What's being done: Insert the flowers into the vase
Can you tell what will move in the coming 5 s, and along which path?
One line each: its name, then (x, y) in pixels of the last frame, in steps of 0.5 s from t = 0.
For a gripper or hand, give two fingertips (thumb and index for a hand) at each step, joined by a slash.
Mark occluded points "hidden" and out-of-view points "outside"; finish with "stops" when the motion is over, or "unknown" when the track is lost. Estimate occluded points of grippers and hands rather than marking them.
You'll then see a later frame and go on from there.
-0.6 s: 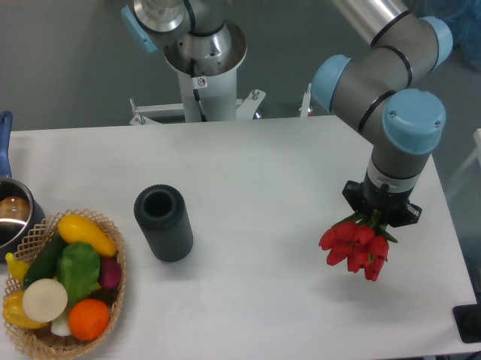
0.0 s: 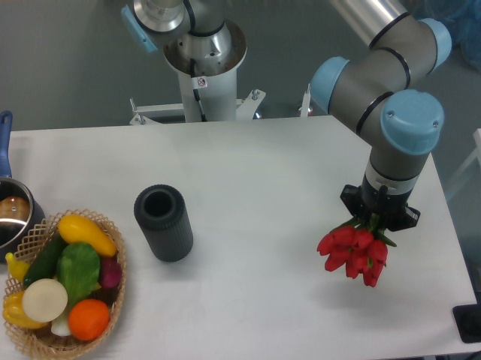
red tulip bouquet: (356, 247) (317, 260) (276, 271) (231, 257) (190, 199) (158, 134) (140, 116) (135, 127) (134, 134) (133, 143) (135, 153)
gripper: (371, 228)/(370, 227) (347, 248)/(346, 248) (282, 262)/(281, 261) (248, 268)/(244, 266) (200, 220)/(194, 214) (166, 133)/(160, 126) (143, 124)/(138, 117) (144, 139)/(138, 132) (142, 143)/(136, 136) (141, 151)/(136, 145) (144, 159)/(139, 152)

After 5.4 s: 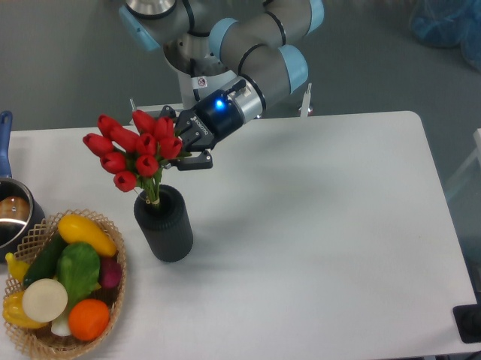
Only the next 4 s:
red tulip bouquet: (138, 164) (135, 173) (135, 181) (135, 188) (136, 191) (138, 192) (138, 192) (138, 192) (136, 188)
human hand: outside outside outside outside outside outside outside (147, 292)/(198, 266) (147, 261)/(197, 238)
gripper: (147, 169)/(142, 163) (145, 180)/(139, 171) (147, 184)/(140, 174) (155, 197)/(139, 176) (165, 200)/(139, 164) (178, 206)/(150, 171) (232, 180)/(196, 154) (326, 160)/(282, 147) (392, 192)/(349, 177)

